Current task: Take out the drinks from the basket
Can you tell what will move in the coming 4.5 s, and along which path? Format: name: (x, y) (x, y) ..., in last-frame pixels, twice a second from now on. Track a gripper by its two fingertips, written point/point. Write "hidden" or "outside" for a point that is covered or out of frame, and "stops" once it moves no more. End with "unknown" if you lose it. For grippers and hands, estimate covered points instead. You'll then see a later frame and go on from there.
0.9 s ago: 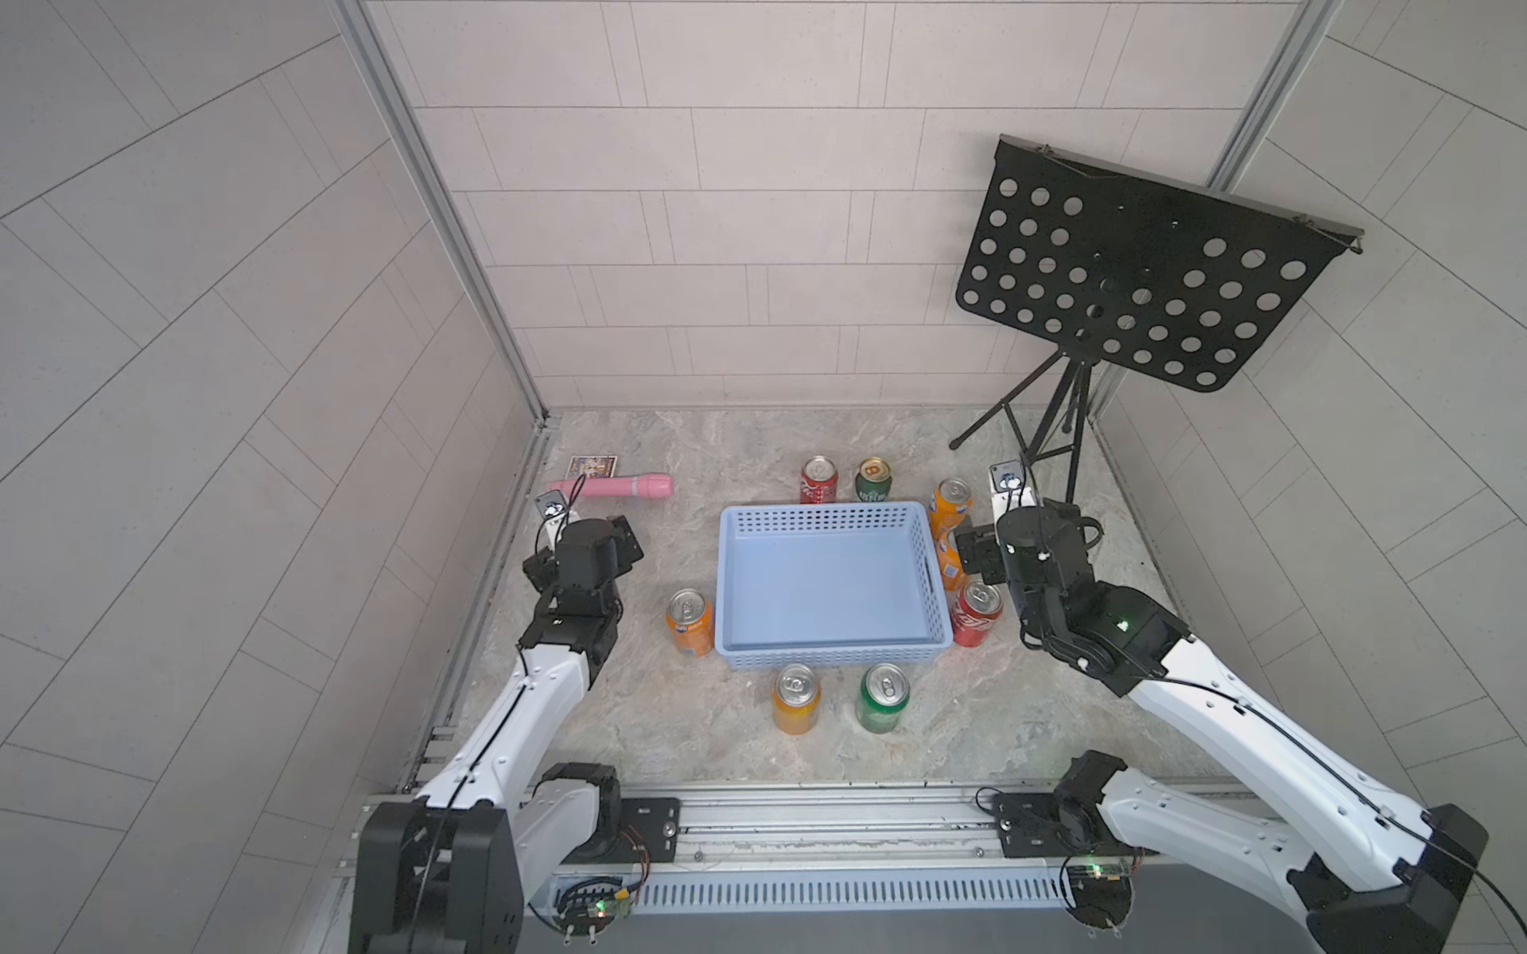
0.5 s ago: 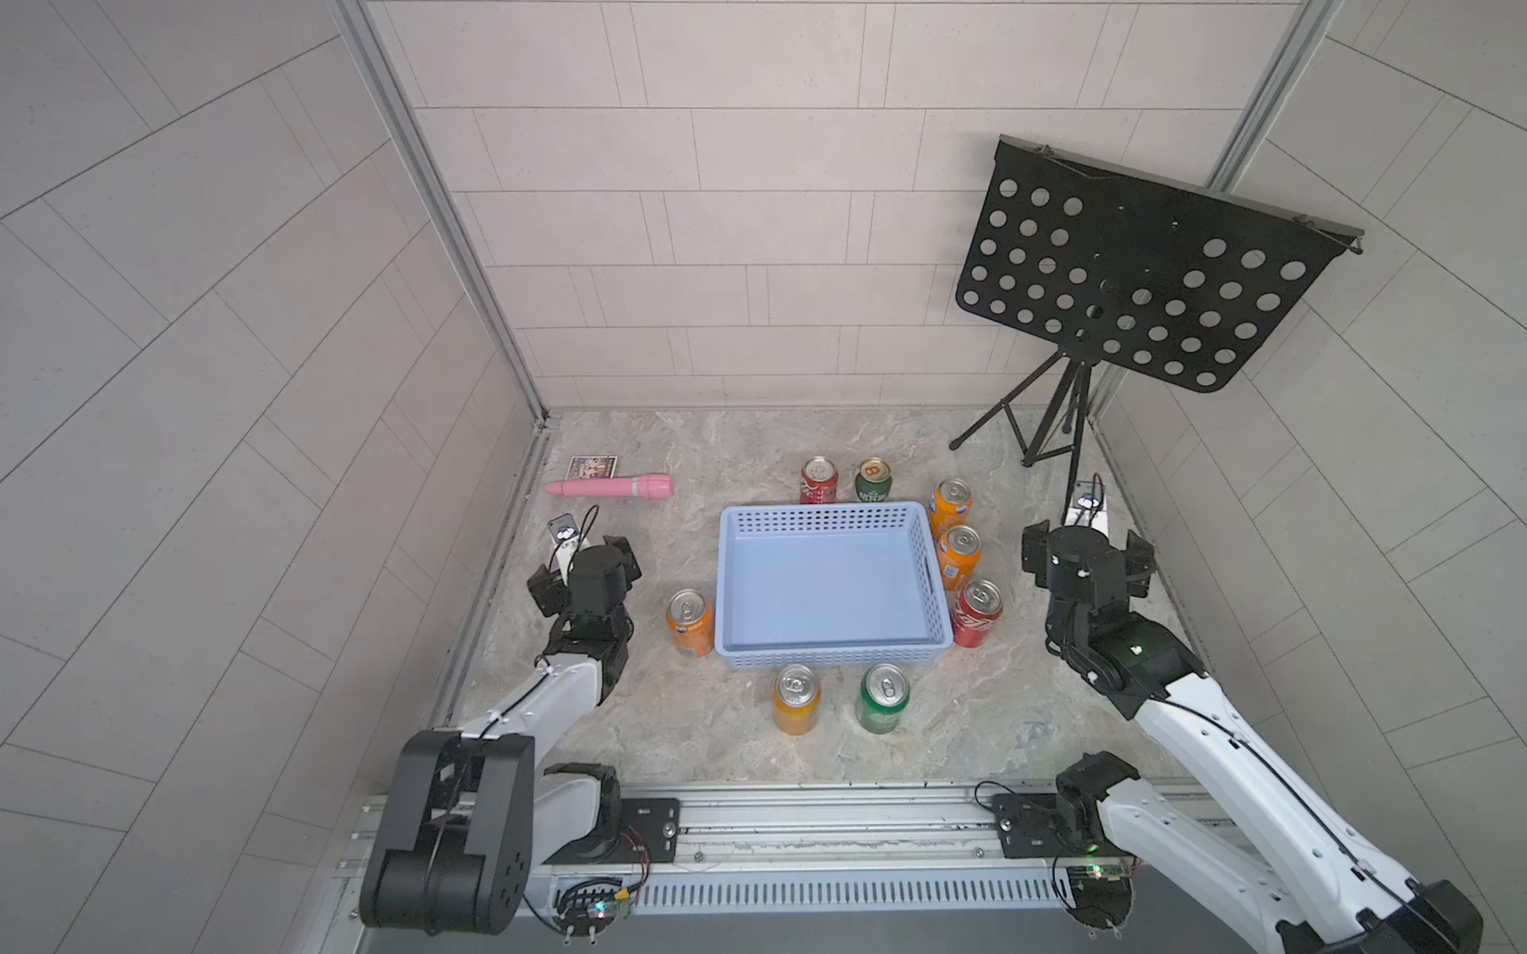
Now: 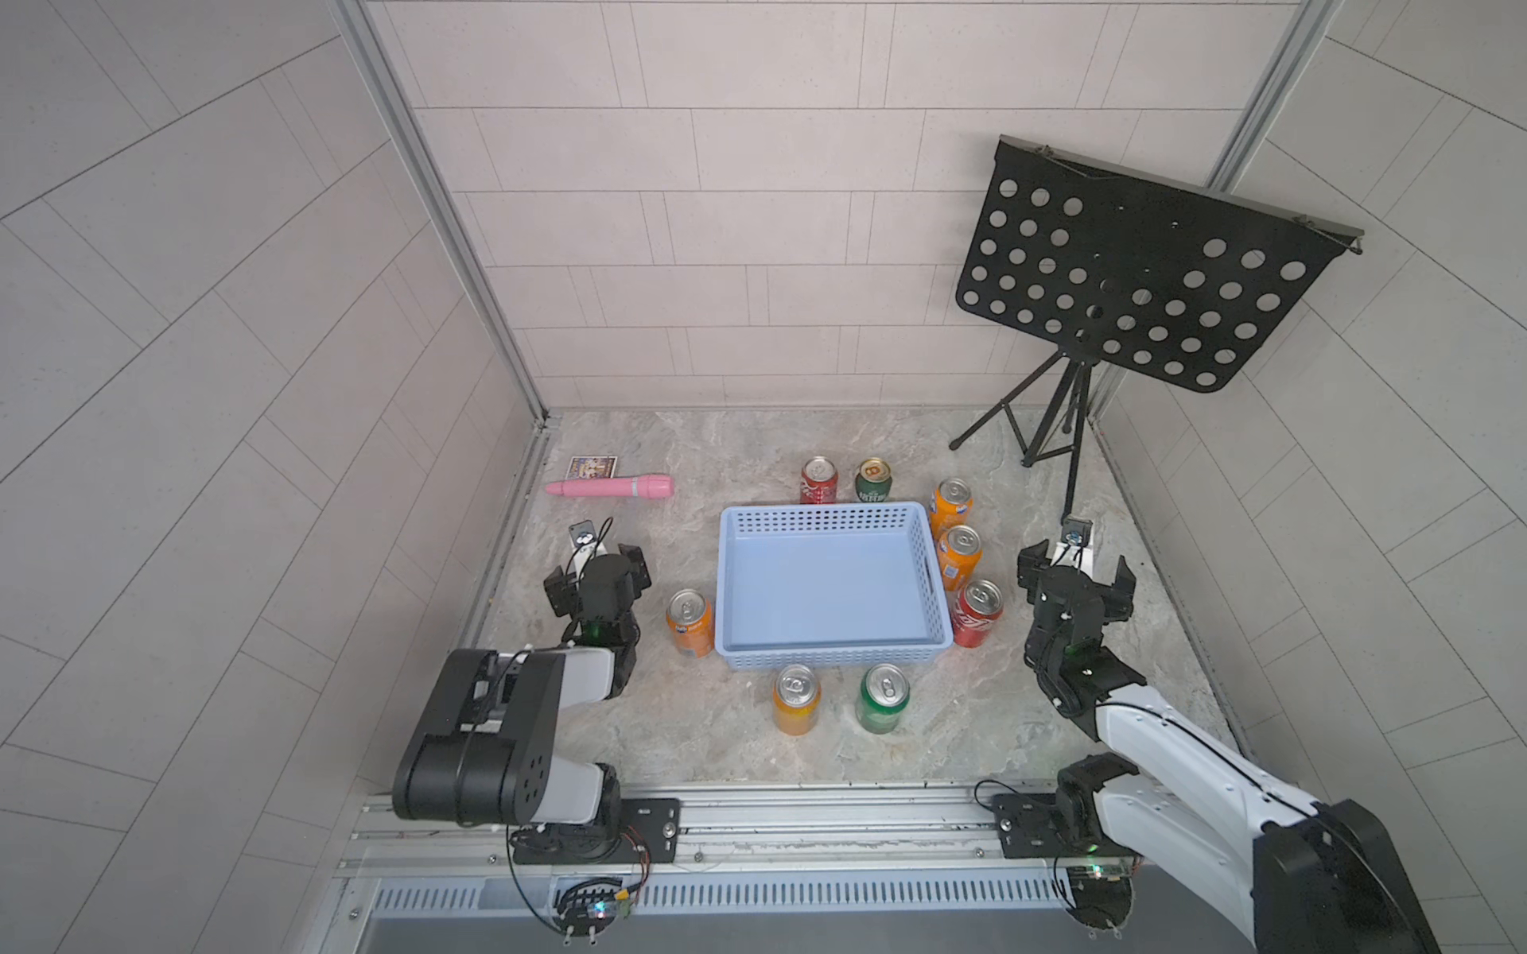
right gripper: (1024, 558)/(1119, 570) (1014, 553)/(1105, 565) (1014, 553)/(1102, 565) (1021, 560)/(1110, 575) (1007, 553)/(1093, 570) (1001, 550)/(1085, 566) stops

